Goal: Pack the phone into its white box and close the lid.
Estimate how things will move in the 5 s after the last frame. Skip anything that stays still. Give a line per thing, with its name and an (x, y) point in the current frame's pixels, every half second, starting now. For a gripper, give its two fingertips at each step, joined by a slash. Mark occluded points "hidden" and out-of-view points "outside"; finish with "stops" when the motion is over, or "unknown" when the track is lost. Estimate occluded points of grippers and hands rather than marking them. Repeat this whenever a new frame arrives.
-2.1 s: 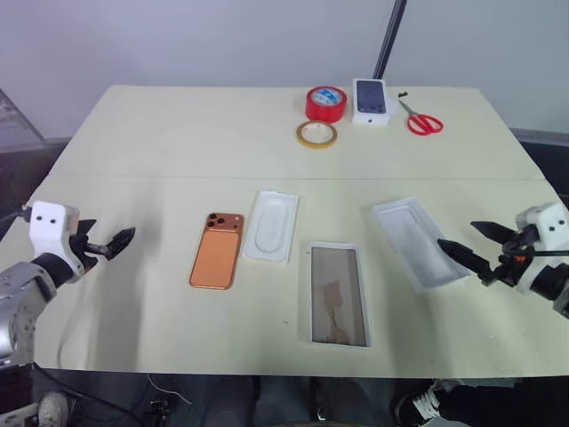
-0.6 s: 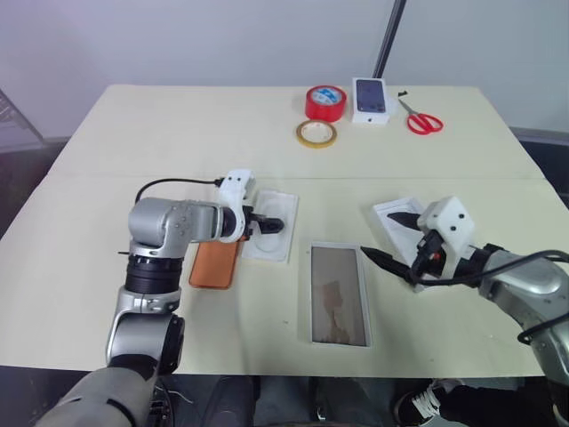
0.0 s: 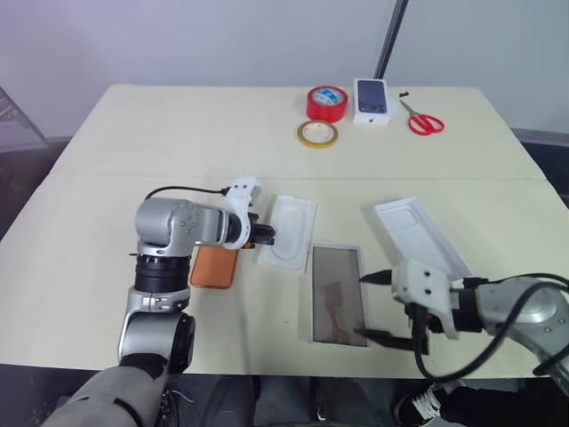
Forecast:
white molded insert tray: (288, 232) (273, 214) (260, 197) (297, 203) (328, 230) stops
white box base with brown interior: (339, 294) (338, 286) (333, 248) (327, 234) stops
orange phone: (217, 251) (217, 251) (217, 251) (217, 251) (217, 251) (217, 251) (217, 251) (217, 251) (217, 251) (217, 251) (232, 251)
left gripper: (276, 232)/(273, 240) (260, 215)/(257, 222) (247, 201)/(244, 207) (282, 205)/(278, 213) (316, 227)/(310, 236) (288, 245)/(278, 236) (260, 262)/(245, 237) (262, 256)/(244, 231) (241, 252)/(228, 239) (209, 250)/(203, 254) (240, 253)/(232, 258)
right gripper: (354, 331)/(359, 279) (340, 352)/(339, 314) (330, 290)/(334, 278) (331, 272)/(338, 238) (354, 259)/(365, 227) (339, 242)/(345, 224) (324, 226)/(326, 222) (323, 234)/(325, 230) (300, 246)/(301, 241) (260, 252)/(261, 247) (249, 255)/(250, 251)

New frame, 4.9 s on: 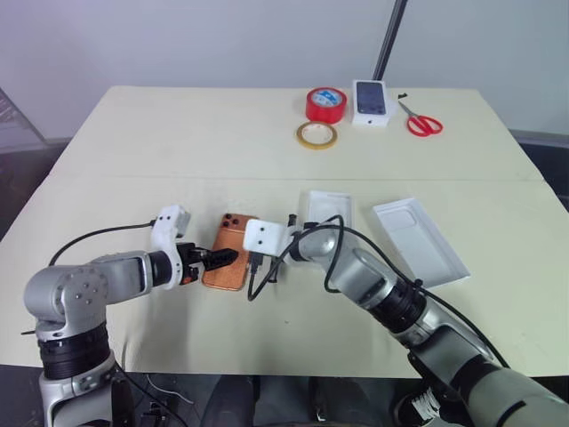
white box base with brown interior: (329, 232) (330, 232) (325, 232) (325, 232) (327, 232) (330, 232) (333, 231) (332, 232) (332, 232) (343, 247) (360, 272)
orange phone: (231, 252) (236, 250) (233, 247) (231, 249) (268, 239) (305, 229) (337, 226) (334, 229) (332, 231) (343, 246) (360, 271)
left gripper: (238, 254)/(230, 259) (247, 249)/(236, 255) (254, 254)/(246, 257) (244, 241)/(238, 246) (275, 231)/(269, 237) (306, 221)/(299, 227) (334, 217)/(326, 222) (302, 215)/(295, 227) (291, 222)/(285, 227) (317, 242)/(314, 244) (330, 267)/(327, 268)
right gripper: (248, 255)/(249, 251) (252, 254)/(252, 249) (250, 255)/(251, 251) (250, 256)/(251, 252) (300, 245)/(302, 241) (351, 233)/(353, 230) (391, 227)/(394, 223) (376, 230)/(379, 227) (363, 235)/(365, 231) (362, 252)/(364, 249) (382, 278)/(385, 275)

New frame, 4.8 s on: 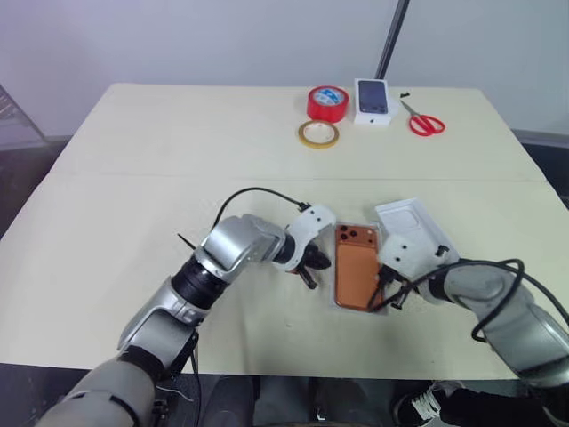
white box base with brown interior: (357, 268) (364, 278) (365, 279) (365, 279) (365, 279) (359, 277) (365, 279) (367, 279) (368, 279) (368, 279) hidden
orange phone: (357, 267) (363, 277) (364, 277) (365, 278) (365, 278) (358, 276) (365, 278) (366, 278) (367, 278) (367, 278) hidden
white box lid with orange phone picture: (421, 244) (421, 244) (418, 241) (421, 240) (335, 223) (295, 271) (342, 286) (335, 283) (337, 281) (347, 274) (356, 273)
left gripper: (331, 263)/(327, 265) (330, 271)/(326, 273) (316, 271)/(312, 274) (304, 273)/(301, 275) (270, 236)/(268, 239) (288, 238)/(285, 242) (343, 254)/(340, 257) (300, 267)/(297, 270) (304, 286)/(301, 288) (315, 278)/(313, 280) (323, 273)/(321, 276)
right gripper: (378, 275)/(380, 271) (389, 282)/(392, 279) (393, 268)/(393, 261) (401, 255)/(397, 246) (324, 228)/(322, 224) (298, 254)/(297, 250) (383, 233)/(381, 230) (386, 269)/(386, 258) (373, 281)/(373, 269) (375, 279)/(375, 268) (382, 279)/(383, 269)

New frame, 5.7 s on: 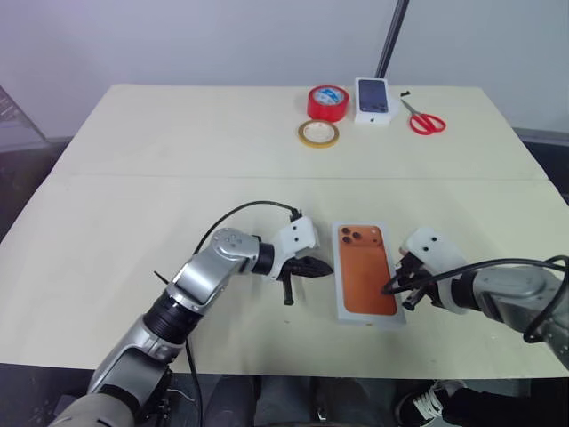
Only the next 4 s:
white box lid with orange phone picture: (367, 274) (370, 274) (374, 273) (376, 272) (377, 273) (379, 276) (378, 278) (373, 278) (371, 279)
left gripper: (333, 270)/(331, 272) (336, 272)/(333, 274) (340, 265)/(337, 268) (340, 267)/(338, 269) (343, 272)/(340, 275) (344, 271)/(341, 273) (335, 260)/(333, 263) (332, 249)/(329, 251) (301, 215)/(299, 219)
right gripper: (392, 280)/(395, 271) (396, 279)/(398, 270) (400, 279)/(402, 270) (402, 275)/(404, 267) (405, 275)/(407, 267) (409, 282)/(411, 275) (409, 276)/(411, 273) (398, 274)/(401, 271) (401, 244)/(404, 241)

